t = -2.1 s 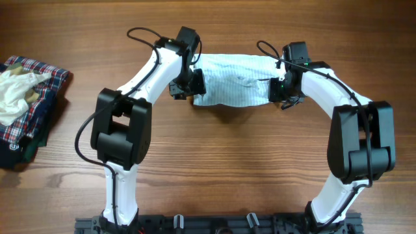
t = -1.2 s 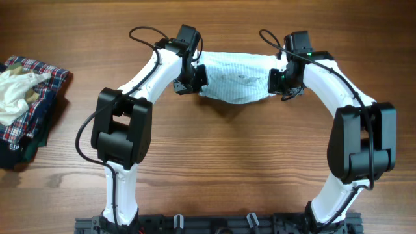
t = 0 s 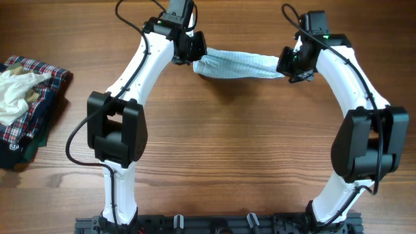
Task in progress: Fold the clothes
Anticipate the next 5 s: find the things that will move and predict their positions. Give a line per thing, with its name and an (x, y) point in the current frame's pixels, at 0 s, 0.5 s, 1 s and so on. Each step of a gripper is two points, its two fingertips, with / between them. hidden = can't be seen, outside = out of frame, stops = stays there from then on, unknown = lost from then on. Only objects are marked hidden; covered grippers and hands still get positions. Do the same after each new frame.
robot's left gripper: (201, 54)/(201, 54) (198, 50)/(198, 50) (197, 53)/(197, 53) (197, 54)/(197, 54) (190, 50)/(202, 47) (194, 53)/(201, 52) (197, 59)/(197, 59) (199, 62)/(199, 62) (202, 65)/(202, 65) (203, 71)/(203, 71) (203, 70)/(203, 70)
robot's right gripper: (283, 71)/(283, 71) (284, 72)/(284, 72) (281, 79)/(281, 80) (278, 72)/(278, 72) (269, 54)/(279, 74) (259, 55)/(274, 77) (281, 74)/(281, 74) (272, 75)/(272, 75) stops

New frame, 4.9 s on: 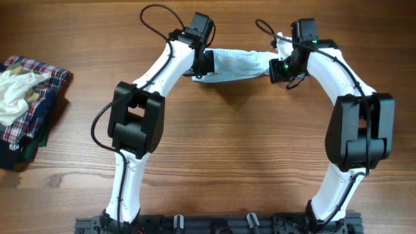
robot's left gripper: (203, 70)/(203, 70) (203, 70)/(203, 70) (203, 70)/(203, 70) (200, 59)/(203, 59) (228, 61)/(228, 61) (225, 63)/(225, 63) (205, 65)/(205, 65) (201, 61)/(208, 71) (201, 58)/(208, 68) (198, 61)/(204, 68) (197, 58)/(208, 73)
robot's right gripper: (272, 76)/(272, 76) (272, 71)/(272, 70) (270, 58)/(270, 58) (273, 48)/(279, 47) (258, 70)/(258, 70) stops

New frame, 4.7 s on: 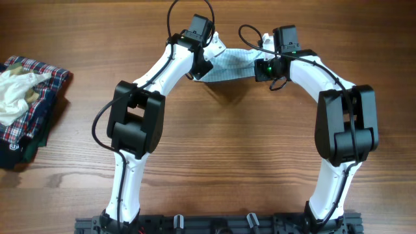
light blue striped garment: (233, 65) (233, 65) (234, 66) (233, 65) (231, 64) (228, 63) (224, 60) (223, 61) (223, 61) (224, 72) (226, 82)
robot's left gripper: (199, 65)/(200, 66) (198, 58)/(209, 76) (202, 66)/(204, 70) (200, 66)/(200, 66) (195, 59)/(195, 60) (190, 44)/(202, 56) (166, 44)/(187, 59) (189, 38)/(191, 38) (200, 48)/(200, 48) (198, 58)/(198, 58) (206, 84)/(206, 84)
robot's right gripper: (258, 71)/(258, 71) (258, 71)/(258, 71) (258, 72)/(258, 72) (258, 72)/(258, 72) (258, 72)/(258, 72) (258, 73)/(258, 73) (258, 73)/(258, 73) (259, 71)/(259, 71) (256, 55)/(257, 55) (257, 67)/(257, 67) (262, 86)/(263, 86)

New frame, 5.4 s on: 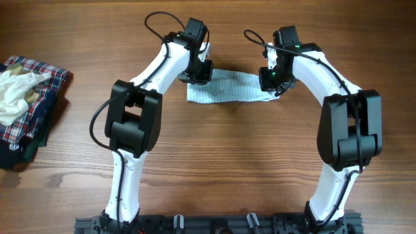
light blue striped garment: (229, 86) (229, 86) (229, 86) (229, 86) (229, 86) (229, 86) (229, 86) (243, 85) (257, 84) (248, 86) (246, 87)
robot's left gripper: (204, 80)/(206, 80) (170, 59)/(191, 57) (159, 58)/(180, 54) (159, 59)/(180, 56) (159, 59)/(180, 56) (159, 60)/(180, 56) (156, 61)/(183, 56) (156, 58)/(184, 53) stops
robot's right gripper: (265, 86)/(266, 86) (273, 76)/(292, 78) (261, 88)/(278, 88) (259, 86)/(279, 89) (259, 85)/(282, 87) (262, 85)/(284, 88) (272, 88)/(273, 88) (308, 85)/(309, 85) (278, 71)/(278, 71) (246, 80)/(246, 80) (233, 82)/(254, 75)

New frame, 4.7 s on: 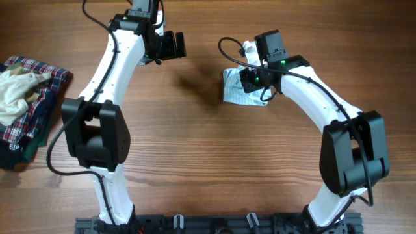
light blue striped garment: (246, 86) (246, 87) (247, 87) (247, 87) (247, 87) (247, 87) (247, 87) (247, 87) (246, 87) (231, 86) (209, 80)
robot's left gripper: (156, 57)/(184, 52) (161, 54)/(184, 50) (255, 71)/(255, 71) (247, 80)/(247, 80) (233, 77)/(233, 77) (235, 68)/(237, 68) (239, 88)/(241, 89) (255, 83)/(275, 89) (257, 88)/(275, 94) (245, 88)/(246, 88) (222, 84)/(222, 84)
robot's right gripper: (244, 80)/(247, 79) (230, 76)/(254, 69) (314, 65)/(343, 75) stops

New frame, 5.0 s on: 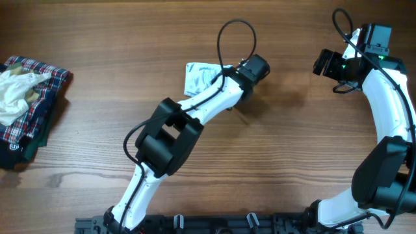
light blue striped garment: (209, 80) (188, 64) (203, 71) (210, 74) (210, 74) (211, 74) (212, 74) (203, 68) (163, 55) (151, 62) (149, 72)
robot's left gripper: (222, 84)/(222, 84) (182, 52)/(183, 52) (213, 62)/(216, 64) (235, 68)/(247, 77) (190, 65)/(204, 62) (181, 77)/(205, 73) (188, 79)/(205, 78) (193, 73)/(194, 73) (170, 53)/(170, 53) (145, 57)/(146, 56) (146, 80)/(149, 79)

